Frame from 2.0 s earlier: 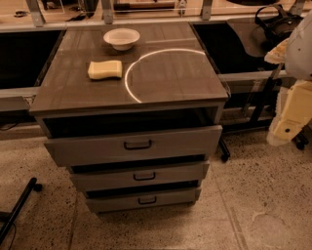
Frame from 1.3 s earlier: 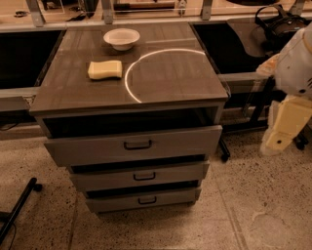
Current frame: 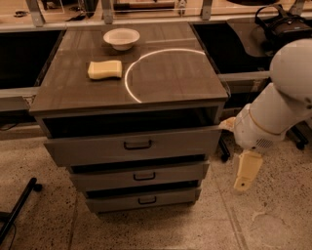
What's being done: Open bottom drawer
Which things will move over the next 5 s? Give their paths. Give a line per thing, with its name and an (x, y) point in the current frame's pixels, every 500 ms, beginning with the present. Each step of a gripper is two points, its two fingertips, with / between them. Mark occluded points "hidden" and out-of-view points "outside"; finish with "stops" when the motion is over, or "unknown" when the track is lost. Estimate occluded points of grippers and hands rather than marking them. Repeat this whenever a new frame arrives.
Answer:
white robot gripper with yellow fingers: (219, 126)/(238, 191) (208, 144)/(228, 208) (199, 158)/(219, 222) (192, 168)/(210, 229) (188, 173)/(207, 232) (180, 178)/(199, 235) (172, 188)/(190, 240) (172, 189)/(191, 240) (175, 192)/(194, 241) (178, 194)/(195, 240) (178, 195)/(195, 238)

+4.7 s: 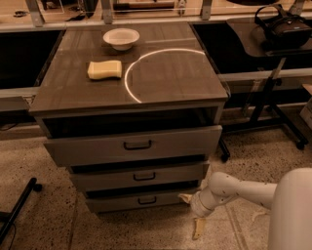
gray drawer with black handle: (143, 197) (143, 197) (143, 197) (143, 197) (143, 197) (143, 197) (143, 197) (143, 197) (143, 199) (144, 204) (144, 208)
white robot gripper with yellow fingers: (178, 195)/(195, 239) (178, 194)/(194, 238) (177, 192)/(193, 234) (176, 189)/(191, 229) (176, 186)/(189, 225) (177, 185)/(188, 223) (176, 184)/(187, 220) (175, 185)/(184, 217) (175, 190)/(181, 213) (176, 198)/(179, 213) (176, 206)/(179, 218)

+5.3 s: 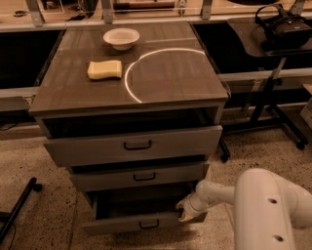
gray drawer with black handle: (144, 209) (144, 212) (145, 215) stops
white robot gripper with yellow fingers: (176, 208)/(179, 220) (175, 214)/(179, 226) (175, 218)/(179, 231) (175, 220)/(179, 234) (174, 224)/(178, 236) (173, 224)/(178, 236) (173, 224)/(177, 236) (173, 221)/(180, 237) (173, 210)/(185, 241) (172, 203)/(188, 243) (172, 203)/(188, 243)

